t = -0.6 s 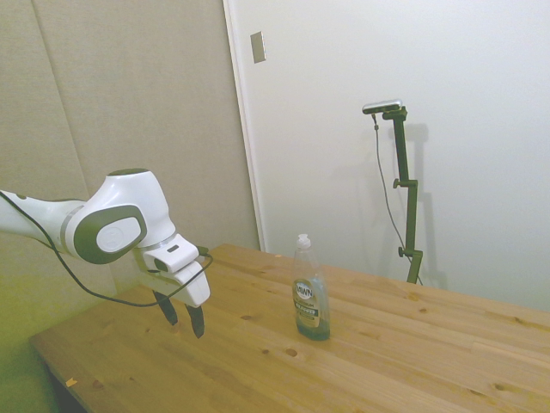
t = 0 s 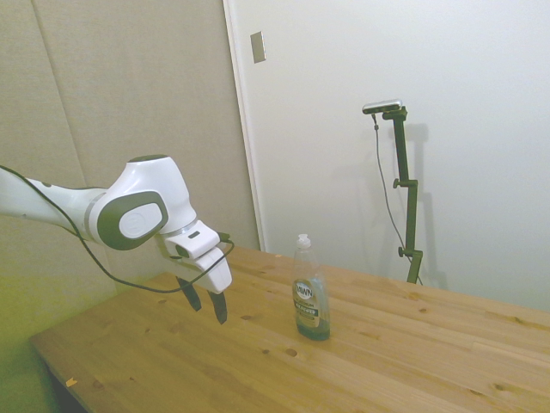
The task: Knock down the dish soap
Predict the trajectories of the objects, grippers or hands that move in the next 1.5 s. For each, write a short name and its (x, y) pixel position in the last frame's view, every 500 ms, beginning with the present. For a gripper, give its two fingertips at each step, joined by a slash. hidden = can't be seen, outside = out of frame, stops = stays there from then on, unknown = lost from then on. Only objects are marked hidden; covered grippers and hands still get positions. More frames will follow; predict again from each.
gripper: (221, 318)/(199, 306) (254, 306)/(238, 297) (285, 303)/(279, 299) (312, 283)/(312, 282)

